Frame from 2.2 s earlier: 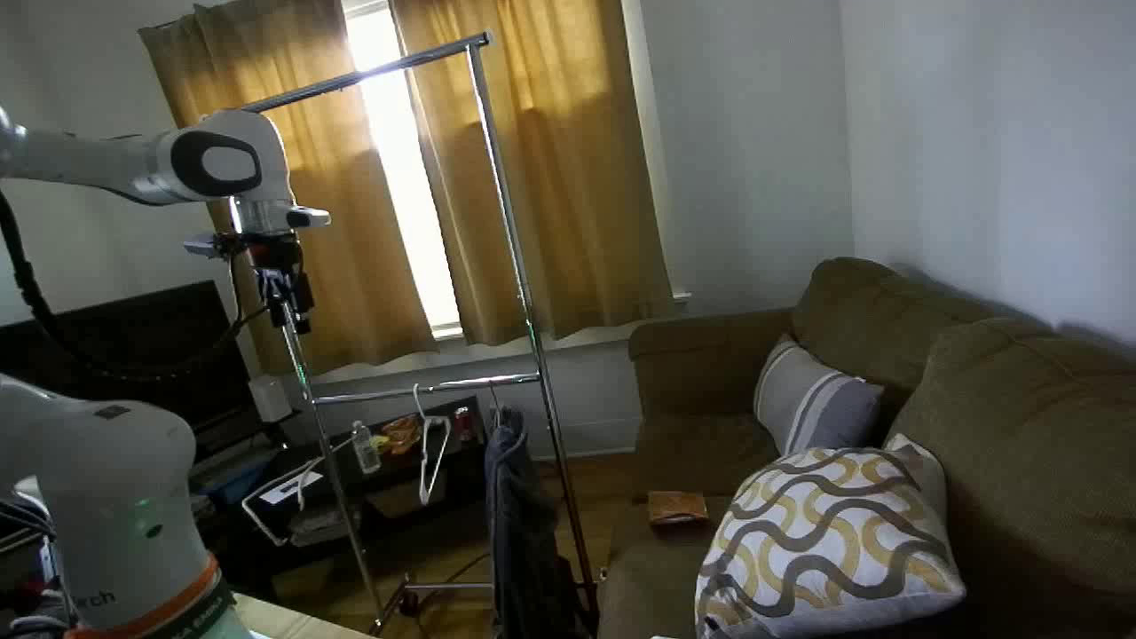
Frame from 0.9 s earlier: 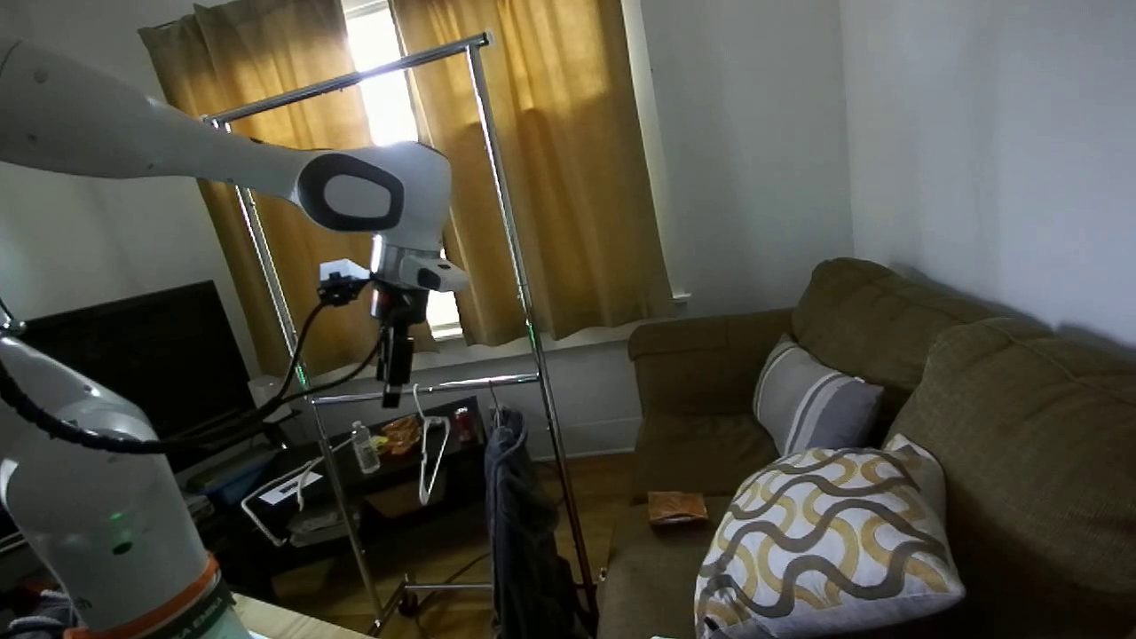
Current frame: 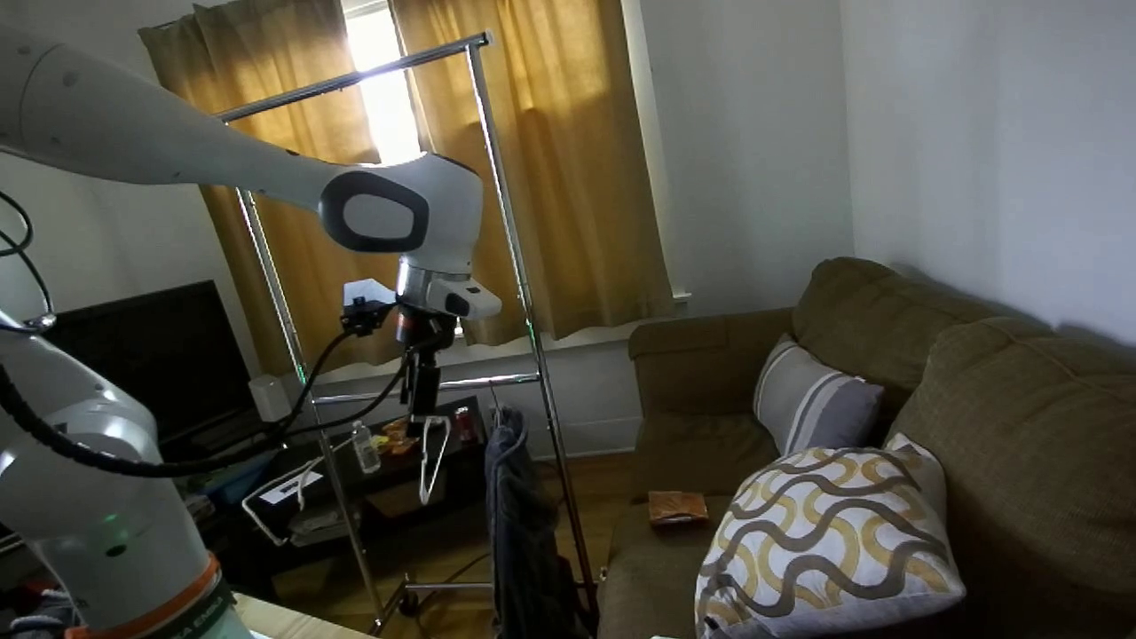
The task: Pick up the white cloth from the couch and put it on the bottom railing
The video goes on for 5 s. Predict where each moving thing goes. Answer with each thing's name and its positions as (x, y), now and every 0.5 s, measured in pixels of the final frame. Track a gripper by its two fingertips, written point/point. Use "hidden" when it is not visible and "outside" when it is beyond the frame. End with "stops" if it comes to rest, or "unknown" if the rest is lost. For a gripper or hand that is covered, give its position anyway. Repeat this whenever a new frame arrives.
gripper: (415, 436)/(407, 406) (529, 474)/(507, 453) (584, 523)/(550, 498) (585, 520)/(552, 494) (602, 561)/(562, 525) (633, 610)/(587, 563) (673, 635)/(624, 584) (683, 634)/(632, 584) outside outside outside

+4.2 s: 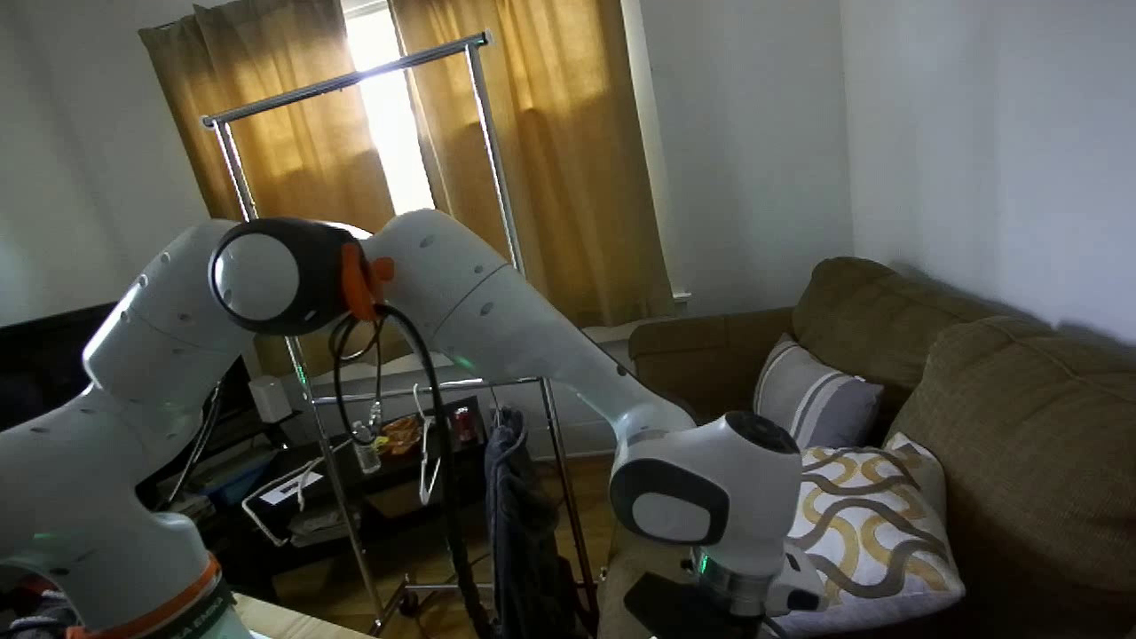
white cloth: hidden hidden hidden hidden hidden hidden (678, 628) (658, 599) (612, 567) (601, 556) (584, 535)
gripper: outside outside outside outside outside outside outside (644, 580)/(641, 577) (595, 530)/(592, 528) (589, 530)/(587, 527) (564, 477)/(562, 475)

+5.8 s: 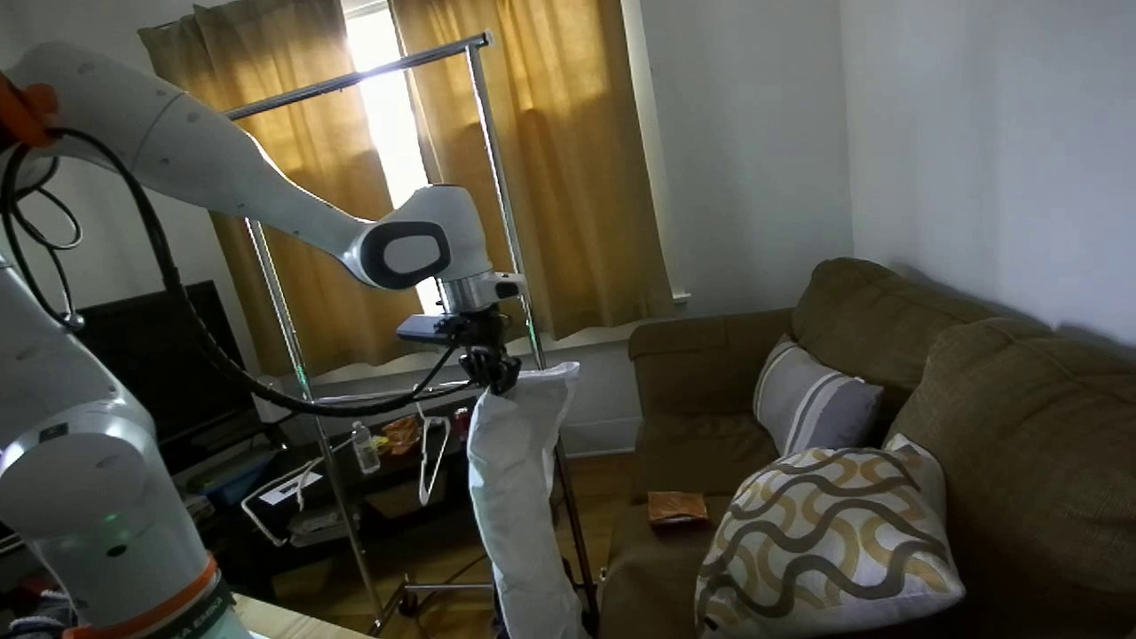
white cloth: (524, 495) (513, 497) (477, 493) (453, 490) (446, 487) (438, 483) (426, 440) (425, 395) (438, 374) (446, 371) (454, 375)
gripper: (505, 411)/(503, 411) (498, 414)/(495, 414) (454, 392)/(452, 393) (420, 362)/(417, 364) (411, 348)/(408, 349) (411, 346)/(408, 347) (396, 304)/(394, 305) (402, 285)/(401, 286) (431, 276)/(430, 277) (436, 253)/(435, 255) (443, 279)/(443, 280)

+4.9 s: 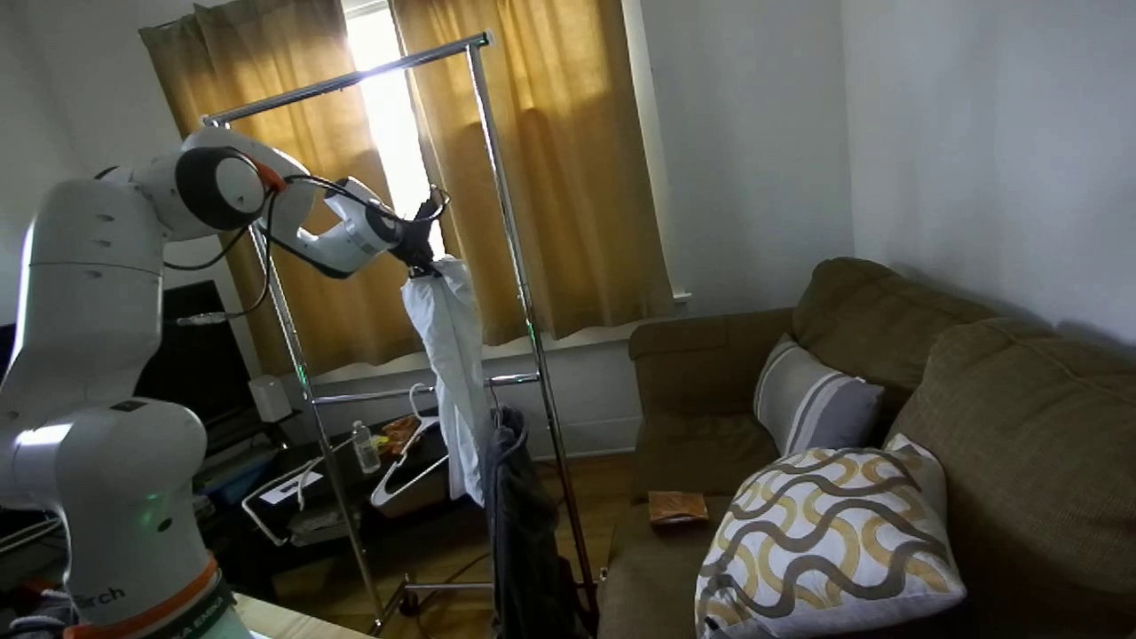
white cloth: (453, 369) (458, 393) (460, 405) (460, 403) (461, 398) (463, 414) (458, 443) stops
gripper: (440, 273)/(440, 274) (452, 301)/(451, 303) (456, 316)/(456, 317) (457, 314)/(457, 316) (461, 308)/(461, 310) (469, 333)/(469, 335) (476, 331)/(472, 344) (477, 315)/(465, 339) (473, 312)/(453, 333) (474, 317)/(450, 336) (461, 319)/(433, 337)

